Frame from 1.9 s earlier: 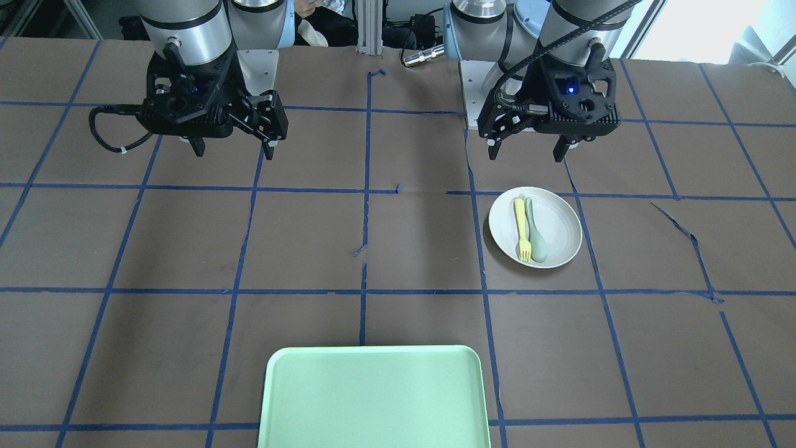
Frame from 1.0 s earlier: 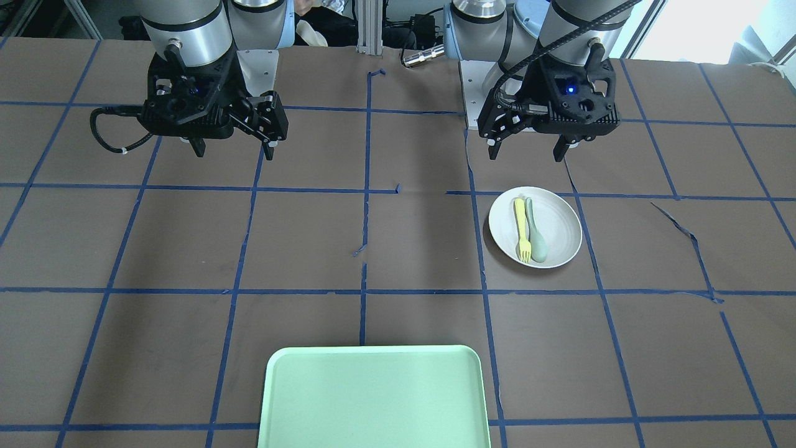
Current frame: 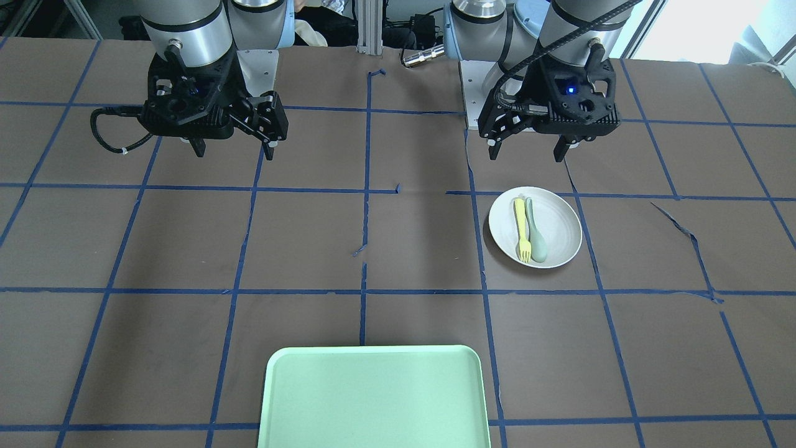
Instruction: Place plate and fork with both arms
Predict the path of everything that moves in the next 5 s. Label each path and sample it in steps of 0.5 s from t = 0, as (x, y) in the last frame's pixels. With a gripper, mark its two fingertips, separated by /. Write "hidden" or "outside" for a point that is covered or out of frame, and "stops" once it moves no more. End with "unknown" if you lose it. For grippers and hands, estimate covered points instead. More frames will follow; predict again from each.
white round plate: (535, 228) (535, 228) (535, 228) (535, 228) (535, 228) (537, 228) (538, 229) (535, 239) (529, 254) (489, 299) (440, 353)
yellow plastic fork: (522, 230) (522, 230) (522, 230) (522, 230) (523, 230) (524, 231) (526, 231) (521, 243) (514, 259) (475, 304) (427, 357)
pale green spoon: (536, 231) (536, 231) (536, 231) (536, 231) (537, 231) (538, 231) (539, 231) (535, 242) (528, 257) (490, 301) (443, 353)
robot's left gripper: (553, 159)/(494, 157) (553, 159)/(494, 157) (553, 167)/(496, 166) (585, 210)/(538, 213) (600, 220)/(560, 221) (591, 230)/(554, 230) (584, 233)/(563, 233) (579, 237)/(572, 237) (573, 251)/(571, 251) (546, 295)/(544, 294) (487, 370)/(485, 370)

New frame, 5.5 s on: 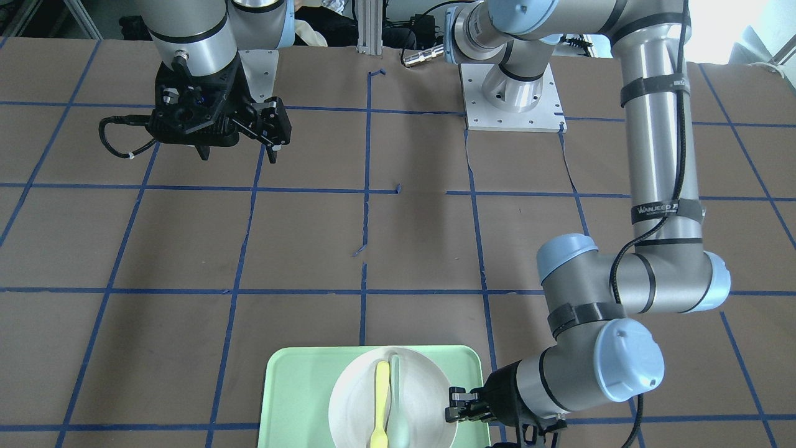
white round plate: (392, 406) (385, 412) (378, 418) (373, 423) stops
yellow plastic fork: (381, 408) (374, 414) (368, 420) (363, 424) stops
pale green spoon: (398, 403) (391, 410) (383, 416) (378, 421) stops
robot's left gripper: (443, 420)/(441, 420) (430, 434)/(428, 433) (430, 434)/(420, 433) (485, 392)/(437, 386) (542, 253)/(485, 247) (544, 171)/(488, 172) stops
robot's right gripper: (272, 161)/(211, 158) (273, 163)/(212, 160) (273, 163)/(212, 160) (273, 163)/(212, 160) (273, 163)/(212, 160) (273, 163)/(212, 160) (274, 171)/(212, 169) (294, 246)/(233, 244) (347, 364)/(293, 365) (369, 423)/(322, 424) (377, 424)/(339, 425)

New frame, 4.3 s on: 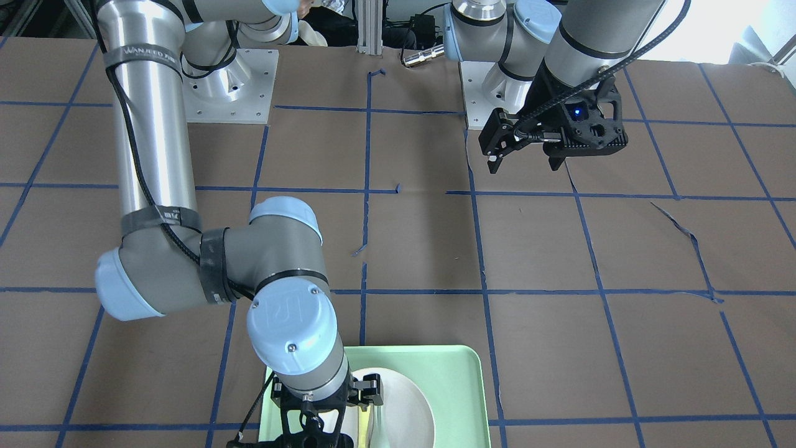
yellow plastic fork: (363, 424) (363, 424) (363, 424) (363, 424) (362, 425) (358, 426) (347, 426) (315, 426) (291, 426) stops
robot's right gripper: (362, 403)/(311, 404) (373, 426)/(334, 427) (377, 421)/(340, 422) (373, 416)/(342, 417) (371, 416)/(343, 416) (361, 413)/(348, 413) (353, 406)/(341, 407) (307, 409)/(295, 411) (305, 405)/(290, 407) (309, 402)/(280, 406) (278, 350)/(217, 355)

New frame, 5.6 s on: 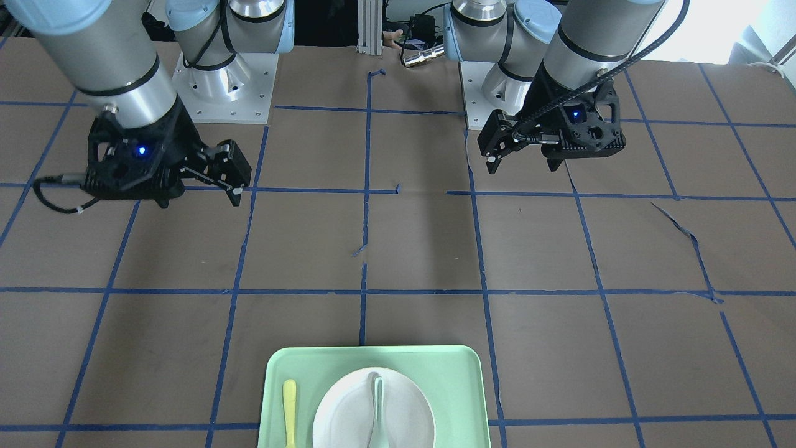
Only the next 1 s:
robot's right gripper: (236, 208)/(171, 209) (237, 167)/(176, 166) (234, 161)/(172, 160)

